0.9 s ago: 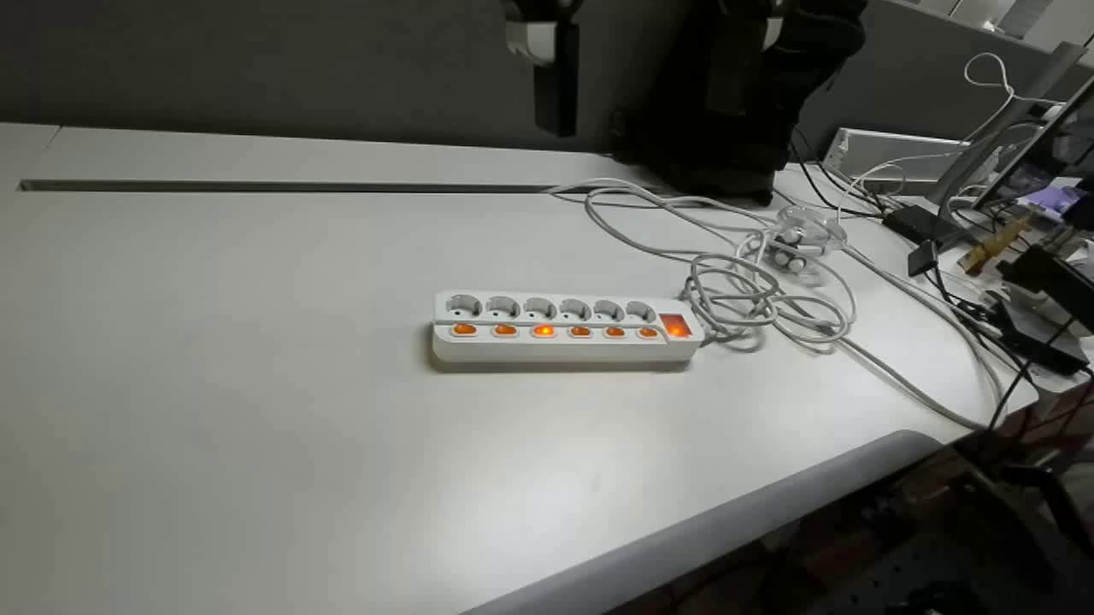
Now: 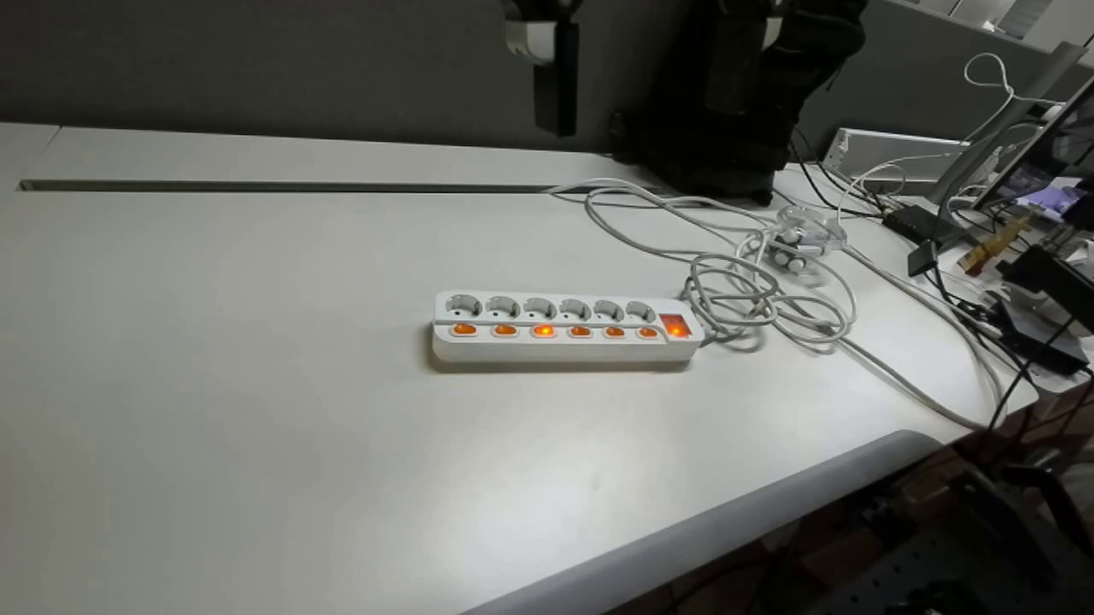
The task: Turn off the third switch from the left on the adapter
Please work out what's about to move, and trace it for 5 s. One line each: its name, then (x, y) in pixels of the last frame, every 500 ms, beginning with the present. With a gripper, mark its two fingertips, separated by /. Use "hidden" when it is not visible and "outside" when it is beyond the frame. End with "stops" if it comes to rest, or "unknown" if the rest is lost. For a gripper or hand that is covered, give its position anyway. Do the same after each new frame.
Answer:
black two-finger robot gripper: (566, 135)/(720, 113) (559, 182)/(675, 169) (553, 228)/(630, 225) (547, 270)/(589, 272) (543, 299)/(557, 300) (543, 307)/(550, 307) (548, 302)/(555, 302) (553, 324)/(560, 324) (545, 340)/(552, 340) stops

